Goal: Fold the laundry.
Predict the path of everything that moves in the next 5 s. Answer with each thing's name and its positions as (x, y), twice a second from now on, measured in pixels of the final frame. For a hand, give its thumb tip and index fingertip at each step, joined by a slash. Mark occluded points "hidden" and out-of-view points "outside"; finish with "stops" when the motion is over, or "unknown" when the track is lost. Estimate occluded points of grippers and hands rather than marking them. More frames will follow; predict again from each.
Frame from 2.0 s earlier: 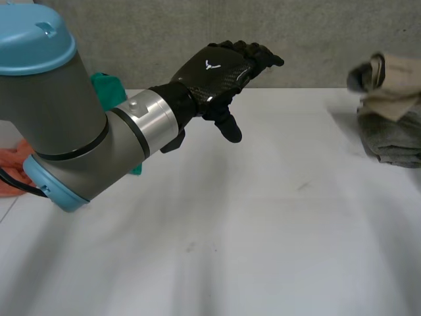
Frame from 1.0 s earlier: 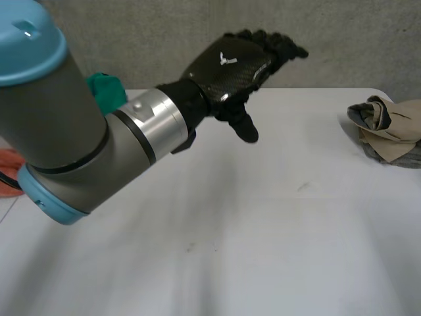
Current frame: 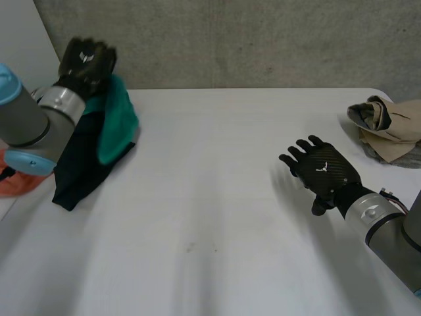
green towel: (107, 115) (217, 180) (218, 180) (220, 179) (221, 179) (228, 171) (253, 129) (250, 23) (255, 123) (257, 163) (253, 133)
left black robot hand: (104, 86)/(113, 68) (283, 189)/(306, 143) (227, 195)/(249, 154) (172, 201)/(192, 165) (132, 201)/(148, 175) (119, 176)/(128, 164) (95, 106)/(103, 94) (97, 10)/(105, 2) (118, 115)/(125, 103) (126, 157)/(132, 142) (114, 119)/(121, 107)
right black robot hand: (316, 211)/(281, 157) (340, 184)/(328, 121) (330, 191)/(317, 141) (319, 198)/(306, 161) (313, 202)/(300, 172) (325, 189)/(309, 159) (376, 112)/(354, 89) (401, 5)/(391, 0) (369, 135)/(357, 101) (354, 200)/(344, 169) outside

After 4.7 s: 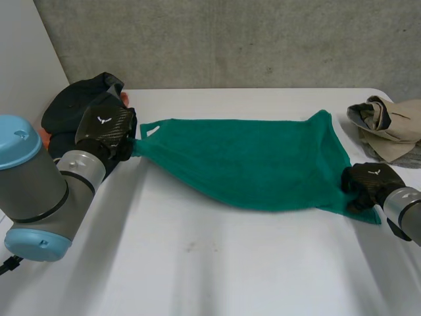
green towel: (257, 163) (251, 114) (244, 65) (241, 84) (242, 125) (245, 150) (249, 176) (247, 187) (241, 190) (236, 193) (231, 193)
left black robot hand: (125, 157)/(132, 142) (107, 94)/(115, 83) (90, 32)/(98, 24) (109, 78)/(117, 68) (128, 137)/(138, 118) (129, 156)/(144, 125) (131, 175)/(151, 132) (133, 183)/(155, 132) (135, 185)/(157, 128) (138, 186)/(160, 124) (172, 186)/(197, 123)
right black robot hand: (352, 208)/(345, 188) outside outside (355, 129)/(344, 112) (356, 142)/(342, 118) (357, 162)/(338, 129) (358, 183)/(334, 139) (319, 196)/(295, 154) (254, 203)/(233, 172) (189, 211)/(171, 190) (276, 218)/(258, 184)

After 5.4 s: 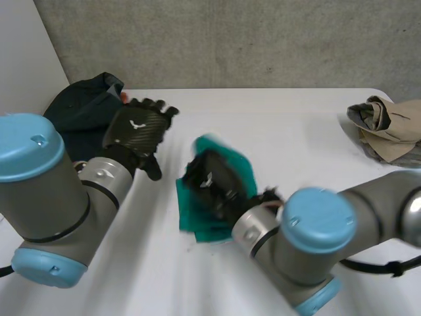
green towel: (217, 191) (216, 200) (216, 200) (216, 200) (229, 162) (252, 98) (373, 54) (408, 108) stops
left black robot hand: (156, 177)/(177, 111) (210, 184)/(223, 122) (199, 195)/(222, 135) (216, 180)/(256, 110) (220, 173)/(262, 95) (210, 157)/(252, 76) (211, 156)/(251, 79) (216, 169)/(256, 96) (177, 146)/(208, 73) (68, 84)/(71, 14) (79, 135)/(86, 122)
right black robot hand: (203, 197)/(186, 180) (253, 189)/(243, 129) (249, 219)/(227, 164) (242, 232)/(216, 177) (250, 190)/(228, 146) (272, 103)/(256, 73) (380, 29)/(368, 10) outside outside (370, 105)/(346, 34) (322, 204)/(286, 147)

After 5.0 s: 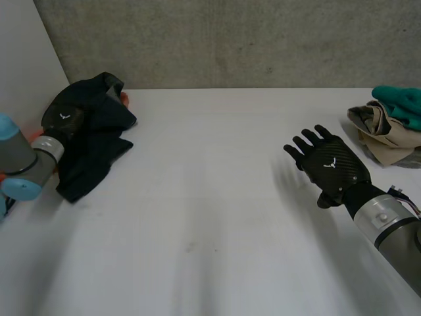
black shorts: (89, 134) (139, 112) (216, 209) (213, 209) (213, 210) (213, 211) (213, 212) (214, 213) (214, 212) (212, 207) (201, 175)
left black robot hand: (79, 135)/(86, 122) (148, 105)/(162, 84) (220, 192)/(252, 145) (174, 265)/(192, 221) (161, 264)/(178, 221) (148, 263)/(165, 221) (135, 262)/(151, 221) (128, 278)/(146, 233) (123, 286)/(143, 240) (133, 276)/(151, 235) (121, 197)/(135, 168)
right black robot hand: (322, 204)/(286, 147) (332, 195)/(298, 136) (334, 195)/(310, 130) (289, 214)/(269, 184) (300, 223)/(277, 190) (310, 232)/(286, 195) (320, 242)/(294, 201) (320, 246)/(300, 202) (324, 240)/(305, 193) (313, 251)/(287, 208) (317, 195)/(292, 160)

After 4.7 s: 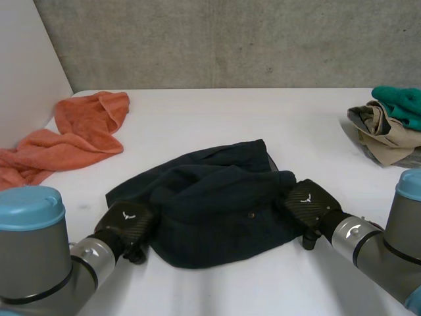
black shorts: (210, 203) (194, 155) (199, 126) (231, 135) (247, 150) (246, 149) (245, 147) (247, 142) (247, 160) (255, 187) (254, 178)
left black robot hand: (140, 259)/(155, 227) (108, 157)/(123, 128) (98, 69)/(112, 45) (135, 42)/(144, 7) (174, 90)/(176, 36) (186, 161)/(193, 121) (191, 191)/(201, 168) (186, 168)/(196, 148) (155, 192)/(171, 168) (174, 163)/(188, 141) (184, 140)/(198, 98)
right black robot hand: (308, 246)/(281, 206) (324, 161)/(300, 130) (335, 92)/(315, 67) (327, 78)/(315, 39) (315, 116)/(307, 64) (324, 163)/(309, 129) (330, 192)/(311, 167) (337, 187)/(318, 163) (356, 202)/(329, 176) (349, 196)/(325, 171) (325, 153)/(313, 116)

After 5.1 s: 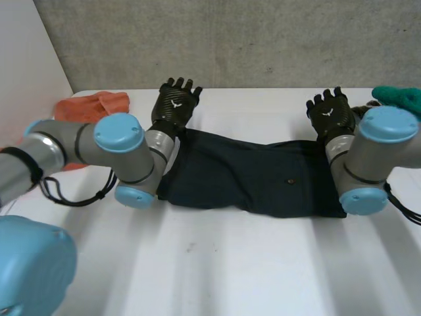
green towel: (406, 108) (406, 108) (406, 108) (406, 108) (406, 108) (406, 108) (406, 108) (406, 108) (404, 113) (403, 118) (403, 117)
black shorts: (253, 175) (251, 175) (248, 175) (249, 187) (248, 187) (242, 187) (237, 180) (232, 173) (297, 145) (362, 116) (403, 94)
left black robot hand: (184, 137)/(199, 90) (178, 148)/(193, 93) (172, 159)/(186, 96) (185, 148)/(200, 81) (223, 187)/(241, 132) (205, 196)/(223, 137) (216, 182)/(248, 112) (227, 168)/(272, 88) (227, 168)/(271, 87) (226, 168)/(269, 87) (228, 167)/(270, 84)
right black robot hand: (320, 144)/(310, 103) (279, 170)/(265, 139) (237, 197)/(220, 175) (227, 194)/(202, 155) (295, 181)/(281, 125) (289, 197)/(274, 145) (271, 195)/(254, 157) (253, 194)/(234, 169) outside outside outside

